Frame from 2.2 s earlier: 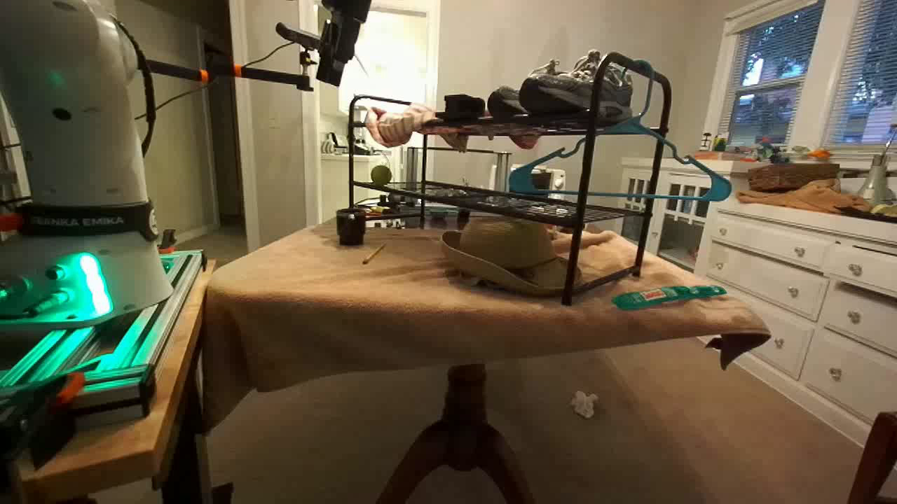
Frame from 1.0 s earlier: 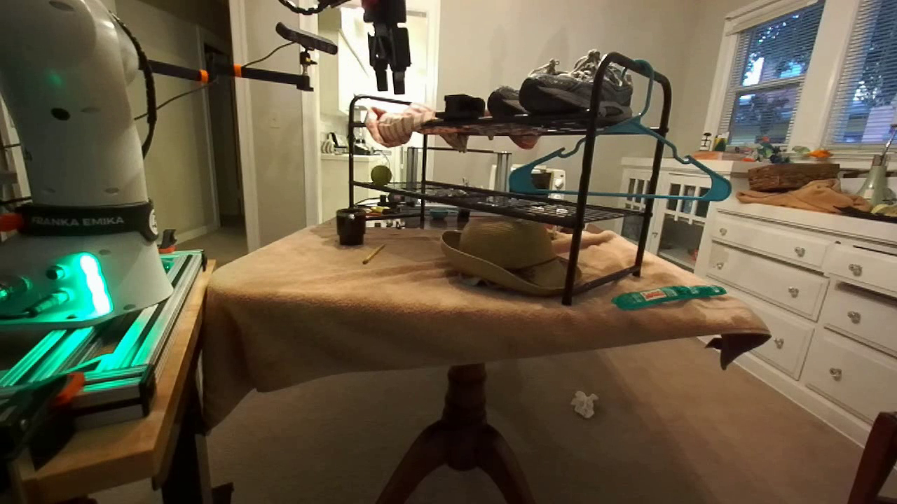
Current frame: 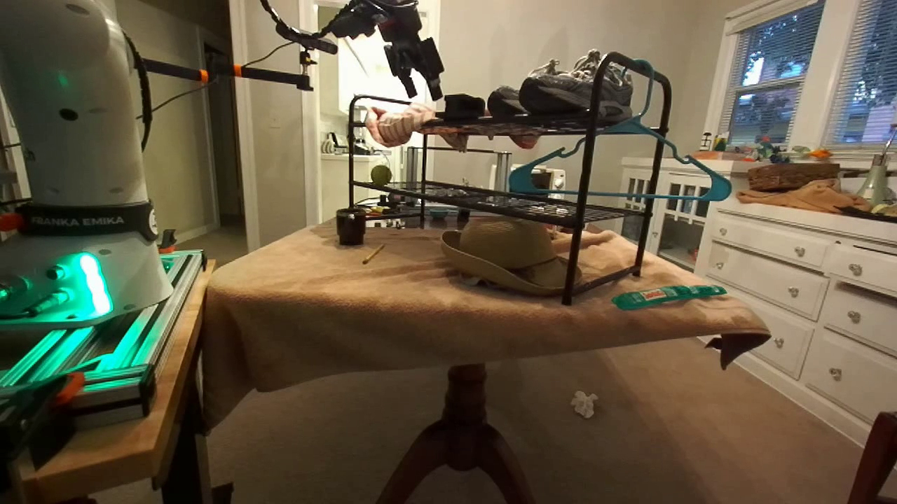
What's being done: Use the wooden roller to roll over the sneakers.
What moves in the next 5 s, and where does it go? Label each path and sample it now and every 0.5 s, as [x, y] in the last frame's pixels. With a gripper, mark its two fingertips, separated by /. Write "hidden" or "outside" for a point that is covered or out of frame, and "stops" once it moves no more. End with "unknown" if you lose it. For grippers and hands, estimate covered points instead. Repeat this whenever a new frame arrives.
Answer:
gripper: [438, 100]/[414, 99] [442, 97]/[416, 96] [448, 99]/[418, 99] [459, 102]/[427, 103] [464, 102]/[433, 104] [467, 104]/[436, 105] [467, 104]/[436, 105] [467, 104]/[436, 105] [468, 103]/[437, 104] [463, 98]/[433, 98] [463, 89]/[430, 86]

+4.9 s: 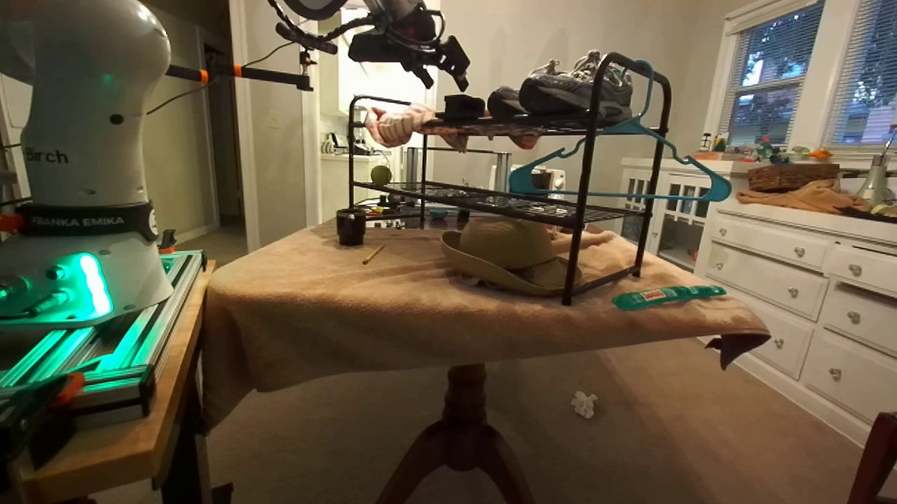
gripper: [463, 89]/[431, 87] [461, 91]/[427, 88] [462, 92]/[427, 91] [462, 97]/[428, 98] [464, 101]/[432, 105] [467, 98]/[437, 104] [467, 101]/[440, 105] stops

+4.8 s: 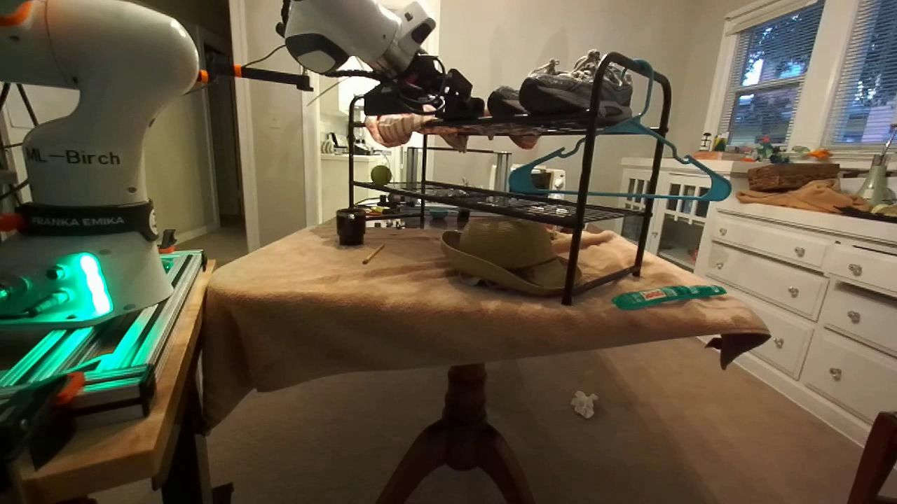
wooden roller with black grip: [469, 109] [468, 110] [467, 109] [465, 96] [461, 88] [456, 91] [467, 97] [484, 73] [482, 20] [499, 15] [515, 10]
gripper: [471, 106]/[443, 108] [468, 107]/[444, 109] [466, 107]/[446, 109] [464, 90]/[445, 92] [454, 69]/[435, 71] [449, 72]/[429, 75] [466, 82]/[445, 89] [488, 54]/[464, 64] outside outside outside

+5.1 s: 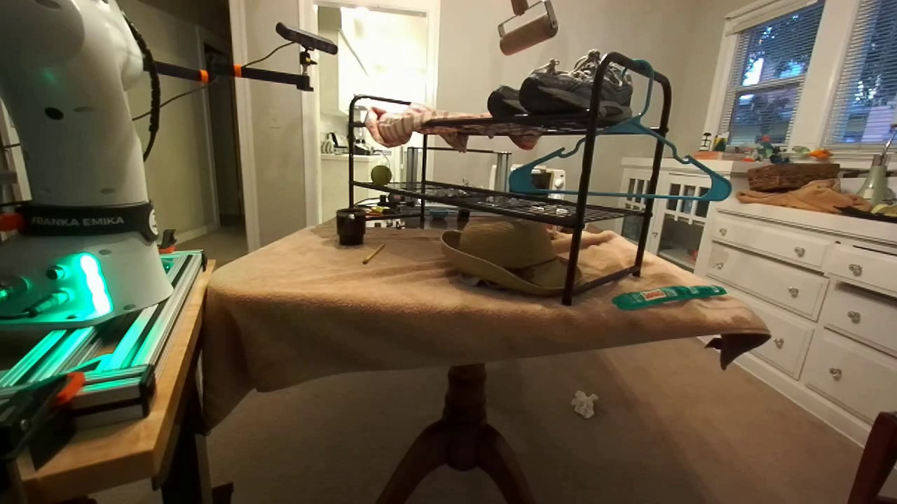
wooden roller with black grip: [520, 8] [528, 8] [539, 16] [543, 25] [548, 31] [557, 31] [565, 35] [561, 38] stops
gripper: outside outside outside outside outside outside outside outside outside outside outside/[541, 2]

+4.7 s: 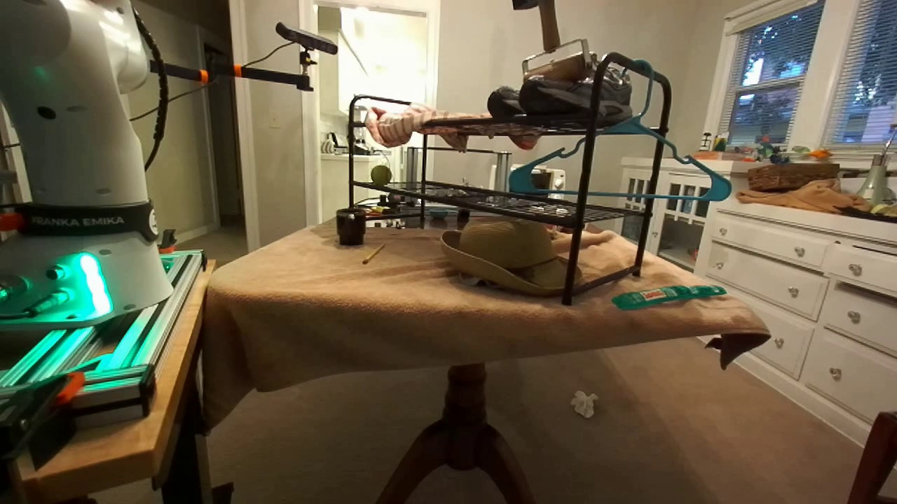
wooden roller with black grip: [552, 41] [564, 40] [575, 39] [579, 32] [547, 17] [511, 40] [502, 55] [498, 56] [501, 56] [514, 58] [528, 58]
gray sneaker with white laces: [575, 95] [581, 94] [588, 93] [593, 92] stops
gripper: outside outside/[552, 4] outside/[567, 9] outside outside outside/[489, 4] [509, 14]/[486, 22] [503, 13]/[480, 22] [506, 13]/[483, 22] [523, 18]/[502, 27] [539, 20]/[520, 29]

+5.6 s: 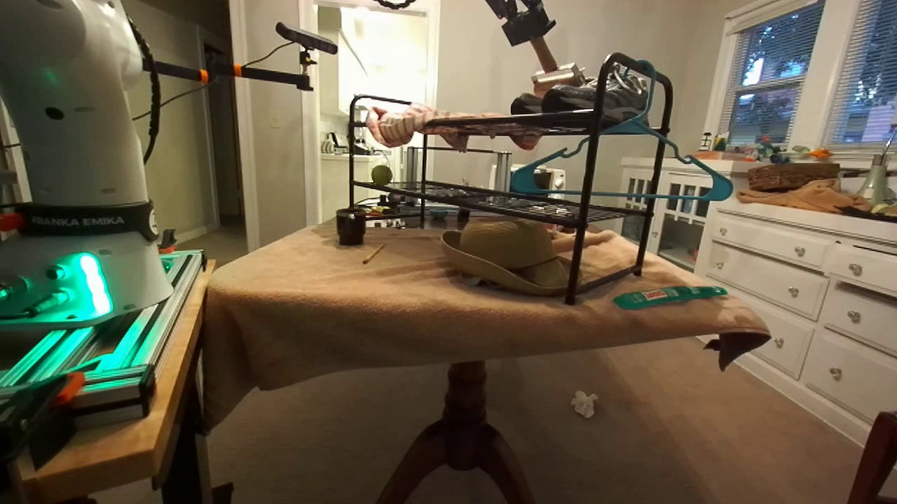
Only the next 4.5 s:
wooden roller with black grip: [545, 59] [514, 51] [488, 52] [478, 78] [484, 96] [486, 102] [486, 102] [484, 96] stops
gripper: [542, 26]/[524, 34] [516, 3]/[497, 14] [482, 20]/[463, 29] [475, 49]/[457, 56] [482, 73]/[464, 78] [485, 76]/[467, 81] [487, 75]/[468, 81] [490, 69]/[470, 78] [493, 60]/[462, 75] [492, 58]/[461, 74]

